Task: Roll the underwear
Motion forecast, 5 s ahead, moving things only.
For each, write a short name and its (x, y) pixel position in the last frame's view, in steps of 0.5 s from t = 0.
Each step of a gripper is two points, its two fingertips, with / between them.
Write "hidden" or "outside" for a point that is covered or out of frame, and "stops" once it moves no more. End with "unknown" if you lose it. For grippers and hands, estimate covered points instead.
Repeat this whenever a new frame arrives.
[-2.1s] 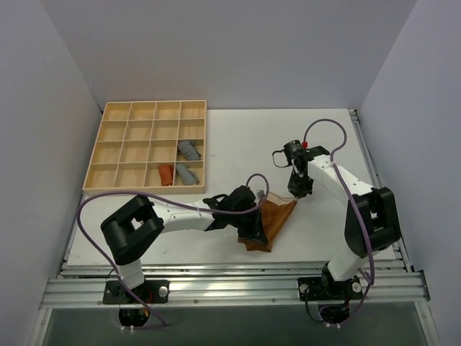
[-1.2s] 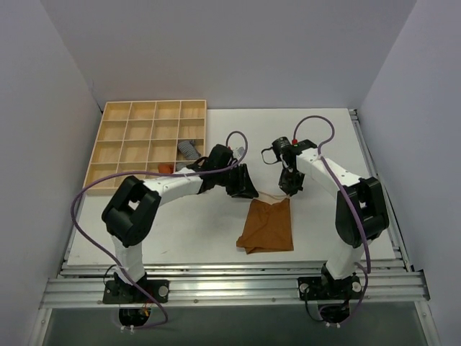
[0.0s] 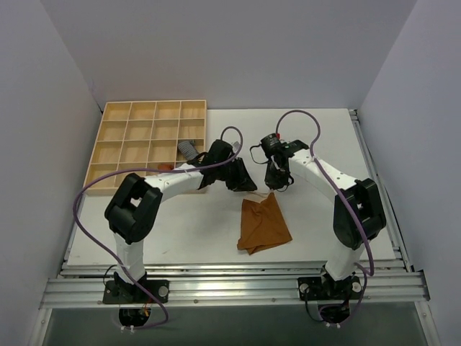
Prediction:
brown underwear with beige waistband: (263, 223) (262, 221) (260, 220) (261, 220) (263, 219) (263, 219) (263, 219) (258, 219) (253, 221) stops
robot's left gripper: (254, 189)/(257, 188) (257, 204)/(258, 203) (258, 200)/(260, 199) (258, 200)/(260, 199) (258, 200)/(260, 200) (258, 200)/(260, 199) (258, 200)/(259, 199) (259, 199)/(260, 199) (257, 199)/(260, 198) (239, 207)/(247, 203) (227, 205)/(234, 202)
robot's right gripper: (272, 188)/(272, 188) (275, 189)/(275, 189) (258, 190)/(259, 190) (255, 187)/(264, 188) (274, 206)/(286, 209) (275, 210)/(286, 213) (278, 212)/(282, 213) (263, 203)/(263, 203) (256, 207)/(256, 207) (258, 209)/(258, 209) (262, 211)/(262, 211)

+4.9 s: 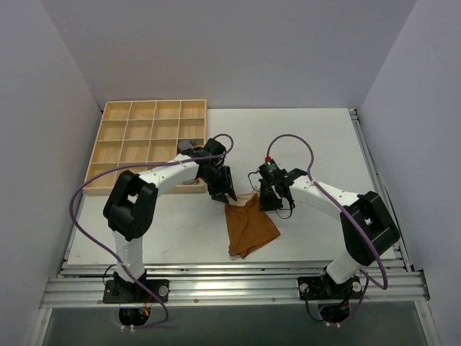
brown underwear with beige waistband: (249, 223) (260, 221) (268, 221) (269, 221) (266, 221) (263, 221) (262, 221) (261, 221) (259, 220) stops
robot's left gripper: (228, 203)/(237, 200) (237, 210)/(242, 208) (255, 216)/(258, 214) (258, 217)/(261, 216) (259, 217)/(261, 216) (258, 217)/(261, 216) (257, 217)/(260, 215) (256, 216)/(259, 215) (252, 215)/(258, 212) (242, 215)/(250, 212) (243, 215)/(250, 212)
robot's right gripper: (261, 210)/(261, 210) (277, 211)/(277, 211) (283, 211)/(283, 211) (270, 205)/(270, 205) (256, 209)/(260, 210) (253, 209)/(260, 211) (252, 208)/(257, 210) (252, 206)/(258, 209) (250, 204)/(256, 207) (248, 205)/(253, 208) (260, 200)/(270, 202)

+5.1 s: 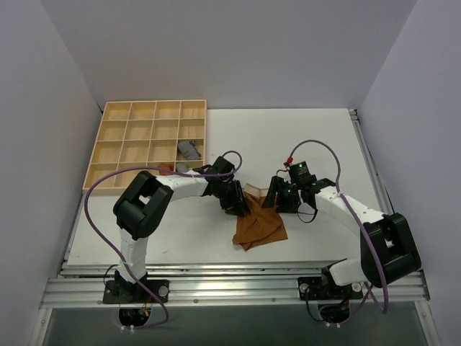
robot's left gripper: (243, 215)/(250, 212) (244, 215)/(250, 212) (242, 215)/(250, 212) (232, 212)/(241, 208) (232, 213)/(240, 209) (239, 211)/(241, 210) (242, 211)/(245, 210) (243, 211)/(246, 210) (237, 209)/(243, 205) (242, 189)/(248, 185) (244, 193)/(249, 190)
robot's right gripper: (263, 207)/(274, 210) (270, 210)/(284, 215) (273, 213)/(281, 216) (273, 213)/(280, 215) (272, 211)/(275, 212) (270, 209)/(270, 209) (250, 205)/(250, 205) (243, 212)/(248, 212) stops

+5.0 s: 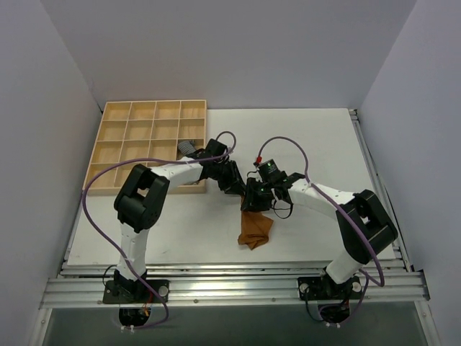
robot's left gripper: (244, 193)/(249, 190) (240, 189)/(248, 184) (244, 194)/(251, 189) (243, 200)/(245, 199) (242, 199)/(246, 196) (242, 190)/(248, 185) (244, 179)/(251, 174) (236, 192)/(243, 189) (233, 198)/(240, 195) (234, 192)/(241, 189) (234, 195)/(240, 193)
robot's right gripper: (242, 209)/(247, 210) (242, 209)/(247, 209) (242, 209)/(247, 209) (241, 205)/(246, 206) (248, 201)/(253, 201) (265, 207)/(271, 208) (264, 210)/(270, 212) (263, 196)/(270, 197) (270, 194)/(276, 195) (272, 188)/(279, 190) (272, 191)/(278, 192)

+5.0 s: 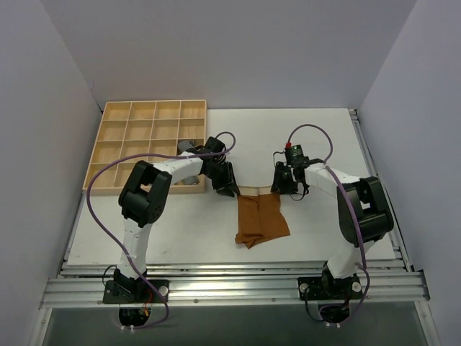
robot's left gripper: (234, 195)/(240, 193) (236, 194)/(242, 191) (238, 192)/(244, 190) (239, 192)/(245, 190) (239, 193)/(246, 189) (243, 187)/(250, 183) (245, 186)/(250, 183) (244, 190)/(249, 187) stops
robot's right gripper: (272, 191)/(278, 192) (270, 188)/(270, 188) (251, 186)/(251, 186) (240, 193)/(245, 194) (241, 194)/(246, 195) (241, 194)/(246, 195) (242, 194)/(247, 195) (242, 193)/(247, 194) (244, 187)/(251, 188) (259, 184)/(265, 186) (271, 206)/(277, 208)

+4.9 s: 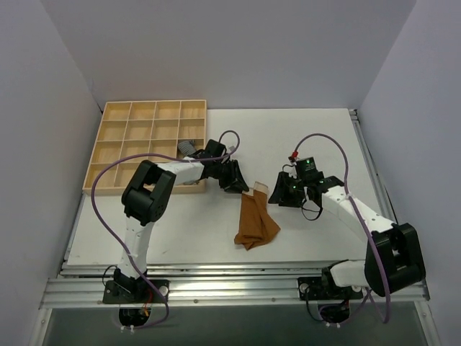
robot's left gripper: (244, 192)/(249, 190) (244, 192)/(249, 189) (244, 192)/(249, 189) (244, 192)/(249, 190) (244, 192)/(249, 190) (244, 193)/(249, 190) (245, 193)/(250, 190) (243, 194)/(250, 190) (234, 196)/(242, 192) (208, 167)/(215, 162) (191, 160)/(198, 154)
robot's right gripper: (270, 202)/(276, 204) (279, 219)/(285, 222) (280, 222)/(285, 225) (276, 226)/(281, 229) (277, 226)/(279, 228) (270, 220)/(270, 220) (243, 230)/(243, 230) (242, 200)/(249, 201) (243, 210)/(248, 211) (226, 235)/(229, 235) (240, 249)/(243, 250)

